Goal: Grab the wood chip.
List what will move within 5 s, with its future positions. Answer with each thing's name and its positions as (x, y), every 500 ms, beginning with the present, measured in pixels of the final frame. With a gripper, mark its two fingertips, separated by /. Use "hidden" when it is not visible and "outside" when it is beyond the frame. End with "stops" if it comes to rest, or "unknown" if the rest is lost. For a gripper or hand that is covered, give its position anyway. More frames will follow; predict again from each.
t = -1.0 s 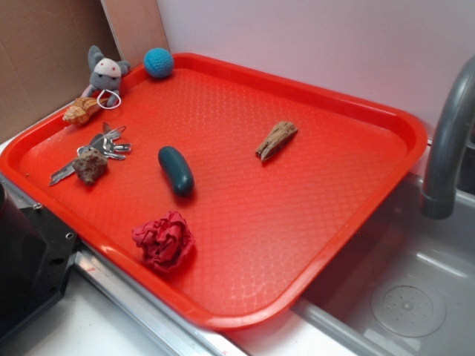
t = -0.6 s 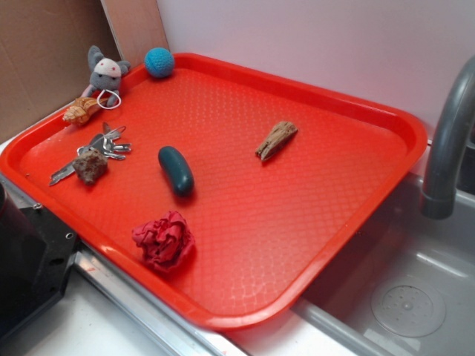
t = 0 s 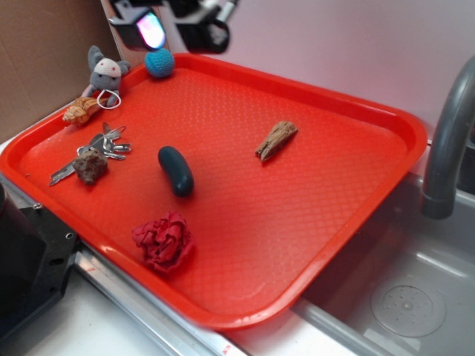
robot's right gripper: (163, 55)/(214, 56) (218, 103)/(273, 107) (244, 147)/(295, 159) (241, 162)/(291, 175) (232, 158)/(282, 171) (231, 155)/(278, 168) (247, 159)/(267, 165) (262, 170)/(275, 176) (244, 157)/(270, 167) (208, 125)/(264, 135) (232, 109)/(290, 108)

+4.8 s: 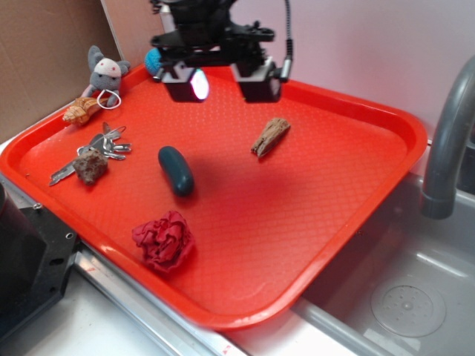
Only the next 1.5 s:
brown wood chip: (271, 136) (267, 138) (250, 143) (232, 148)
robot's right gripper: (210, 104)/(268, 104) (264, 127)/(319, 128) (269, 145)/(316, 150) (244, 150)/(273, 155)

